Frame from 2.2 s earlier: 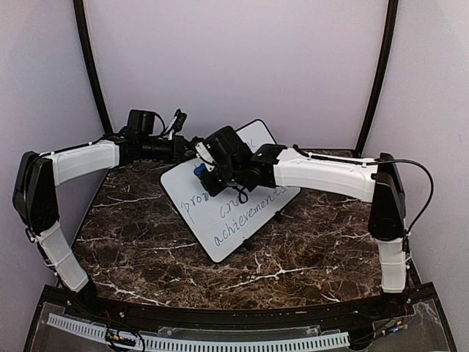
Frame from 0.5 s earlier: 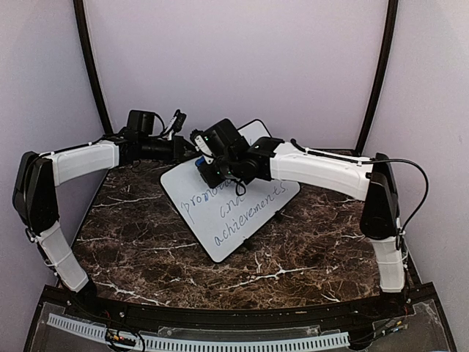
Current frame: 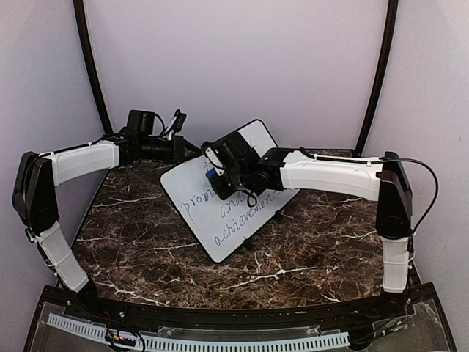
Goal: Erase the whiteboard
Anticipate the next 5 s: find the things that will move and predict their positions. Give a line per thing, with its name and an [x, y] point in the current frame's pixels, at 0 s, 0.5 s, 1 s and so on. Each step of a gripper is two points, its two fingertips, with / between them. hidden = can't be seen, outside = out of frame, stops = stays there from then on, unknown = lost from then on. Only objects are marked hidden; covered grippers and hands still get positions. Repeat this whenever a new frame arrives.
blue eraser: [214, 179] [215, 178] [217, 177] [218, 176] [218, 176] [216, 176] [212, 173] [211, 174] [209, 173] [201, 162] [203, 162]
robot's right gripper: [215, 183]/[222, 177] [215, 183]/[221, 177] [217, 179]/[224, 174] [218, 181]/[225, 175] [218, 181]/[225, 175] [217, 181]/[224, 175] [210, 175]/[217, 170] [210, 180]/[217, 175] [210, 178]/[216, 173] [205, 174]/[212, 169] [207, 173]/[214, 169]

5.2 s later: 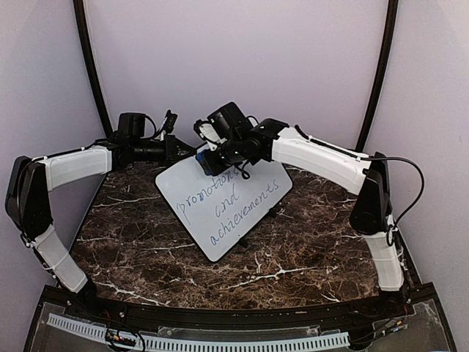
blue eraser: [204, 161] [215, 176] [211, 169] [219, 173] [218, 171] [211, 169] [203, 170] [195, 172] [183, 183] [203, 170] [214, 163]
robot's right gripper: [205, 165]/[212, 161] [219, 185]/[225, 181] [210, 171]/[217, 166] [221, 179]/[228, 174] [217, 172]/[224, 168] [217, 172]/[224, 168] [210, 170]/[217, 166] [194, 175]/[200, 170] [183, 188]/[189, 183] [209, 168]/[215, 164] [211, 169]/[217, 164]

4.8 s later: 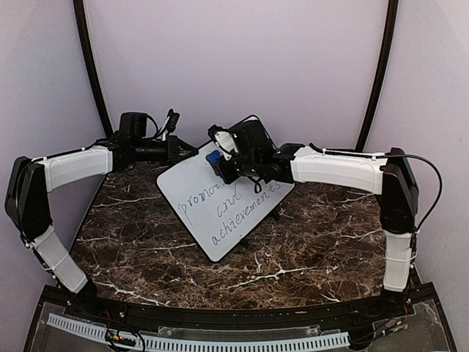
blue eraser: [216, 161] [210, 166] [205, 171] [221, 160] [217, 164] [218, 165] [223, 165] [218, 169] [214, 165] stops
robot's right gripper: [214, 167]/[220, 163] [189, 188]/[194, 182] [205, 175]/[211, 170] [222, 164]/[227, 160] [212, 173]/[217, 168] [226, 165]/[231, 161] [220, 176]/[226, 171] [213, 167]/[218, 162] [218, 176]/[224, 171] [214, 170]/[220, 165] [215, 171]/[221, 167]

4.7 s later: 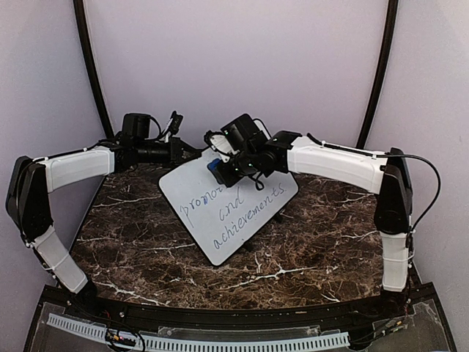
blue eraser: [216, 169] [214, 164] [227, 157] [210, 165] [216, 160] [231, 155] [223, 161] [232, 158] [235, 155] [235, 152] [237, 148]
robot's right gripper: [217, 175]/[223, 170] [214, 168]/[220, 163] [229, 159]/[235, 156] [209, 171]/[215, 166] [215, 166]/[222, 162] [235, 154]/[242, 150] [223, 163]/[229, 159] [231, 160]/[237, 155] [248, 155]/[254, 151] [231, 154]/[238, 150] [241, 148]/[247, 144]

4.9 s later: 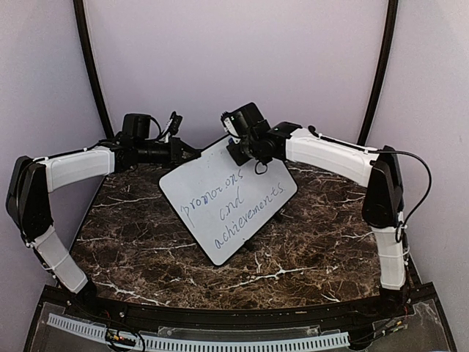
blue eraser: [235, 149] [251, 143] [228, 150] [246, 144] [254, 141] [238, 145] [242, 142] [257, 141] [255, 144] [229, 158] [201, 177]
robot's right gripper: [237, 149]/[243, 145] [252, 145]/[258, 141] [228, 152]/[234, 147] [243, 144]/[249, 140] [259, 144]/[265, 141] [235, 148]/[242, 143] [241, 145]/[247, 141] [261, 142]/[268, 139] [262, 144]/[268, 140] [228, 158]/[234, 153] [201, 179]/[207, 173]

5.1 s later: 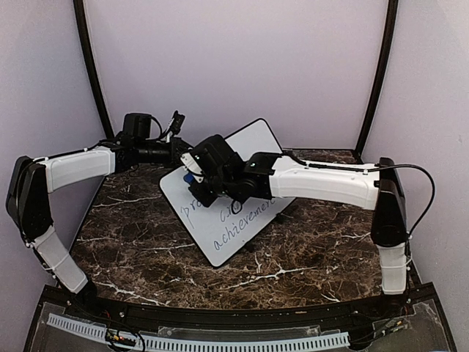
whiteboard: [232, 190] [234, 191] [234, 193] [234, 193] [234, 193] [234, 193] [234, 193] [234, 193] [234, 193] [230, 190] [222, 184]
blue eraser: [193, 183] [180, 196] [184, 201] [189, 208] [194, 215] [199, 223] [201, 234] [200, 236] [202, 237] [204, 224] [208, 199]
robot's left gripper: [202, 155]/[203, 155] [204, 156]/[205, 156] [204, 157]/[205, 157] [204, 157]/[205, 157] [204, 157]/[204, 156] [203, 157]/[204, 156] [203, 157]/[204, 157] [203, 157]/[204, 156] [203, 157]/[204, 157] [202, 156]/[203, 156] [186, 150]/[187, 149]
robot's right gripper: [194, 187]/[200, 180] [182, 198]/[188, 191] [186, 206]/[192, 199] [190, 221]/[196, 213] [202, 233]/[208, 226] [189, 208]/[196, 201] [197, 233]/[203, 225] [194, 226]/[200, 218] [204, 234]/[209, 226] [209, 232]/[215, 224] [205, 185]/[213, 178]

